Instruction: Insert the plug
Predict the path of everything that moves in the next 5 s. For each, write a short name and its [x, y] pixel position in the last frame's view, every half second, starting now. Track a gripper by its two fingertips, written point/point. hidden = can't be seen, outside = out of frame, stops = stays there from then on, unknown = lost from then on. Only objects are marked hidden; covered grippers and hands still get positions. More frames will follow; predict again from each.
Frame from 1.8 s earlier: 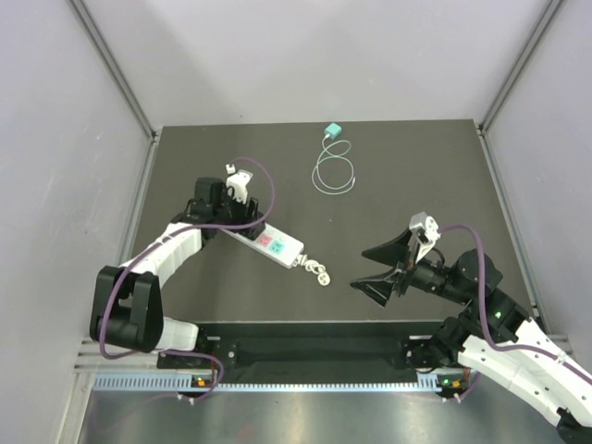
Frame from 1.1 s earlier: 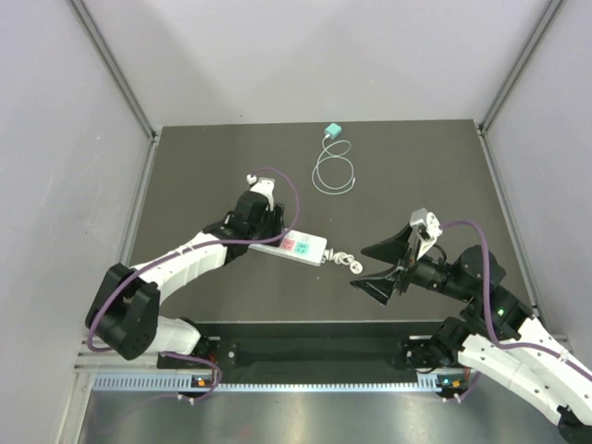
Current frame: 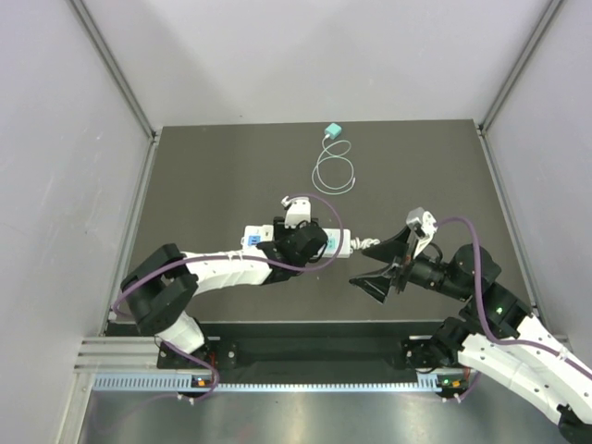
teal charger plug with cable: [333, 131] [333, 131] [333, 131] [333, 131] [333, 131] [335, 133] [351, 146] [384, 173] [384, 173] hidden hidden
robot's left gripper: [288, 239]/[308, 240] [281, 260]/[311, 267] [283, 221]/[317, 225] [248, 211]/[279, 215] [240, 240]/[265, 248] [232, 233]/[258, 239] [231, 232]/[257, 239] [234, 233]/[259, 240] [229, 232]/[256, 239] [224, 230]/[252, 236] [223, 230]/[250, 236]
robot's right gripper: [349, 276]/[362, 251] [352, 274]/[367, 250] [349, 236]/[374, 226] [342, 178]/[359, 179] [315, 181]/[331, 177] [331, 187]/[331, 187] [418, 198]/[418, 198] [440, 211]/[459, 216] [386, 184]/[410, 188] [371, 172]/[392, 174] [375, 175]/[394, 178]

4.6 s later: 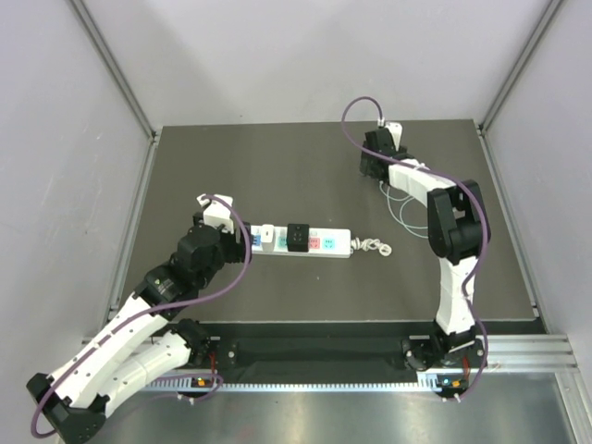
teal charger plug with cable: hidden hidden hidden [315, 211] [302, 228] [305, 228] [310, 215] [311, 200] [312, 191] [314, 186] [352, 162]
robot's left gripper: [224, 230]/[251, 236] [223, 231]/[251, 236] [241, 226]/[268, 229] [277, 216]/[298, 221] [286, 231]/[301, 233] [301, 232]/[307, 231] [301, 216]/[306, 215] [312, 191]/[314, 192] [312, 187]/[313, 188] [311, 187]/[311, 187] [314, 191]/[316, 191]
robot's right gripper: [370, 170]/[391, 173] [375, 174]/[392, 177] [374, 186]/[384, 185] [308, 222]/[314, 210] [292, 238]/[298, 225] [296, 238]/[302, 224] [312, 233]/[328, 211] [324, 209]/[329, 202] [316, 199]/[321, 193] [311, 193]/[314, 189] [351, 175]/[352, 171]

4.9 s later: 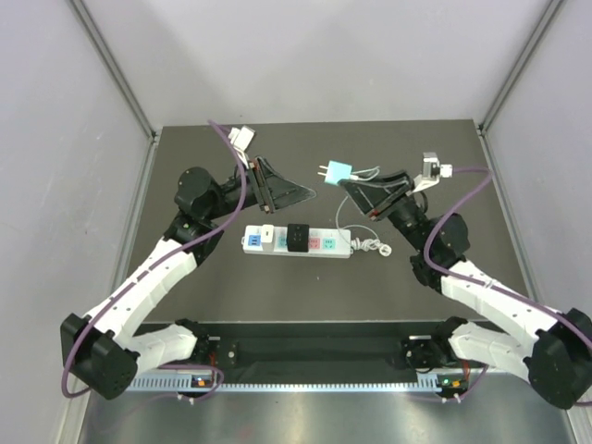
teal charger plug with cable: [338, 173] [446, 87] [361, 189] [336, 227] [328, 237] stops
robot's left gripper: [314, 191]/[316, 191] [299, 200]/[311, 200] [239, 208]/[257, 198] [229, 231]/[242, 215] [219, 231]/[235, 218] stops
robot's right gripper: [342, 178]/[344, 175] [445, 95]/[453, 94] [362, 192]/[367, 187] [339, 237]/[339, 230] [333, 242]/[332, 234] stops

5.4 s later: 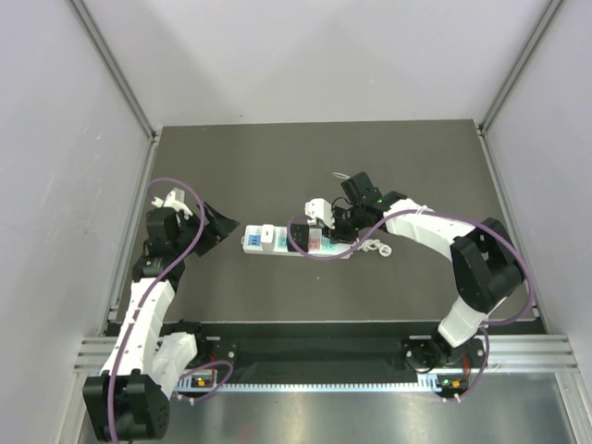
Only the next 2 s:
robot's left gripper: [221, 236]/[237, 223] [222, 237]/[239, 224] [223, 227]/[242, 214] [232, 203]/[253, 206] [231, 190]/[254, 196]
robot's right gripper: [331, 241]/[330, 234] [333, 241]/[334, 229] [337, 230]/[352, 199] [357, 210]/[386, 204] [382, 186]/[412, 185]

